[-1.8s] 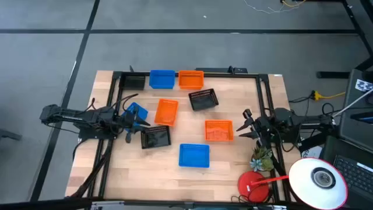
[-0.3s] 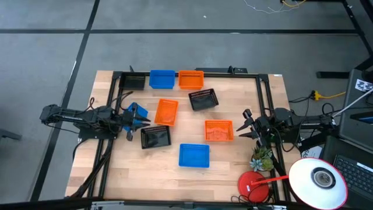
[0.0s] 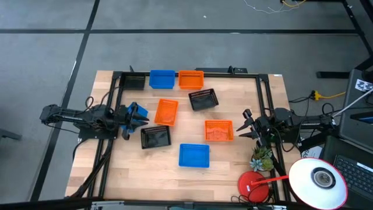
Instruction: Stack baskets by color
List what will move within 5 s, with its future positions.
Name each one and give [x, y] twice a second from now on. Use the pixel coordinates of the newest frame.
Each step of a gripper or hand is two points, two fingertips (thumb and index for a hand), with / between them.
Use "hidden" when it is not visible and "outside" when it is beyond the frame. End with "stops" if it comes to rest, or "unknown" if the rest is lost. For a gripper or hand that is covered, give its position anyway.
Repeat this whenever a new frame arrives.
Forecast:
orange plastic basket: [219, 130] [219, 130] [219, 130] [219, 130] [219, 130] [219, 130] [220, 125] [199, 88] [193, 73] [192, 75] [192, 78]
hand on the right: outside outside outside outside outside outside outside outside [213, 193]/[216, 185] [207, 186]/[209, 177] [206, 184]/[210, 174]
robot's left gripper: [149, 120]/[148, 123] [148, 117]/[148, 120] [148, 108]/[148, 111] [155, 102]/[156, 104] stops
robot's right gripper: [239, 136]/[236, 131] [241, 133]/[238, 128] [242, 121]/[240, 116] [231, 116]/[232, 112] [221, 121]/[220, 117] [218, 124]/[218, 121] [218, 120]/[218, 120] [200, 75]/[200, 75] [193, 62]/[193, 62] [191, 69]/[191, 69] [193, 69]/[193, 66]

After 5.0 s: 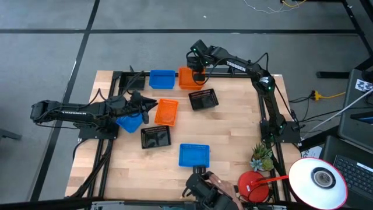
orange plastic basket: [167, 112] [167, 112] [167, 112] [167, 112] [167, 112] [167, 112] [167, 110] [171, 95] [187, 76] [193, 73] [192, 77]
hand on the right: [206, 184]/[210, 174] [203, 183]/[208, 173] outside outside outside outside outside outside [210, 201]/[214, 193] [207, 204]/[211, 197] [205, 205]/[210, 198]
robot's right gripper: [193, 69]/[193, 66] [190, 66]/[190, 61] [192, 63]/[193, 59] [193, 71]/[193, 66] [185, 111]/[182, 107] [180, 116]/[176, 113] [178, 116]/[175, 113] [173, 104]/[173, 104] [195, 76]/[195, 76] [193, 80]/[193, 80] [193, 81]/[193, 80]

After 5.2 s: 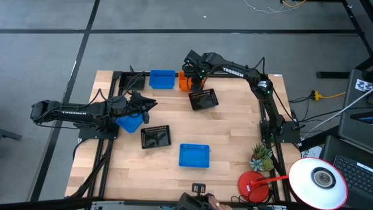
black plastic basket: [203, 100] [203, 100] [203, 100] [204, 100] [204, 100] [204, 100] [204, 100] [204, 100] [202, 101] [187, 108] [161, 118]
hand on the right: [205, 205]/[210, 197] [202, 207]/[208, 199] [200, 209]/[207, 202] [199, 208]/[206, 202] [198, 209]/[205, 203] outside [194, 209]/[200, 202] outside outside outside outside
robot's right gripper: [193, 82]/[193, 80] [192, 85]/[192, 81] [192, 78]/[193, 74] [192, 77]/[192, 74] [194, 83]/[194, 80] [188, 96]/[187, 93] [187, 90]/[187, 87] [197, 100]/[197, 97] [221, 97]/[222, 95] [202, 108]/[202, 106] [216, 96]/[217, 94]

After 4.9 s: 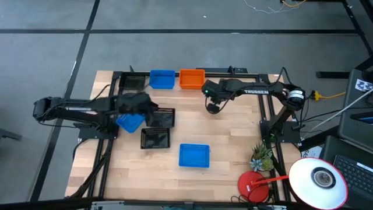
black plastic basket: [161, 118] [161, 118] [158, 112] [151, 98] [144, 84] [139, 75] [135, 76] [132, 76] [132, 78] stops
hand on the left: outside outside outside outside outside outside outside [93, 184]/[90, 176] [95, 181]/[94, 173] [97, 180]/[98, 172] [108, 180]/[108, 172]
robot's left gripper: [159, 105]/[160, 107] [164, 105]/[164, 109] [162, 107]/[163, 112] [163, 103]/[163, 103] [137, 75]/[137, 75] [142, 60]/[142, 60] [131, 55]/[131, 55] [131, 68]/[131, 68] stops
robot's right gripper: [215, 98]/[216, 96] [214, 106]/[214, 104] [214, 107]/[214, 105] [213, 107]/[214, 105] stops

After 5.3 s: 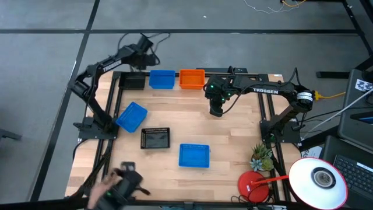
blue plastic basket: [194, 156] [194, 156] [194, 156] [194, 156] [194, 153] [183, 120] [173, 86] [166, 68] [166, 73] [163, 77] [162, 77]
hand on the right: outside outside outside outside outside outside outside [195, 192]/[199, 184] [189, 187]/[192, 178] [185, 184]/[186, 174] [180, 186]/[181, 176]
robot's left gripper: [145, 62]/[145, 65] [156, 95]/[156, 98] [144, 99]/[145, 102] [139, 100]/[139, 104] [139, 100]/[139, 104] [142, 96]/[142, 99] [146, 91]/[147, 95] stops
robot's right gripper: [211, 106]/[212, 104] [203, 123]/[203, 121] [198, 135]/[198, 133] [196, 146]/[196, 143] [197, 144]/[197, 143] [182, 89]/[182, 89] [168, 50]/[168, 50] [172, 62]/[172, 62] [170, 66]/[170, 66] [168, 69]/[169, 65] [166, 61]/[168, 55]

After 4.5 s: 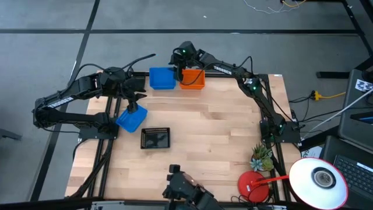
blue plastic basket: [163, 77] [162, 77] [162, 77] [162, 80] [161, 82] [161, 85] [160, 85] [160, 85] [161, 84] stops
hand on the right: [185, 184]/[186, 174] [180, 186]/[181, 176] [174, 187]/[175, 178] [175, 187]/[177, 178] [176, 186]/[178, 178] [177, 186]/[179, 177] [180, 194]/[184, 185] outside outside [174, 205]/[178, 197] [171, 206]/[174, 198]
robot's right gripper: [168, 69]/[169, 65] [166, 61]/[168, 55] [163, 68]/[164, 62] [163, 70]/[164, 65] [166, 65]/[168, 60] [167, 69]/[168, 63] [177, 83]/[178, 78] [164, 98]/[164, 93] [166, 93]/[167, 88] [167, 88]/[168, 83] [160, 90]/[161, 85]

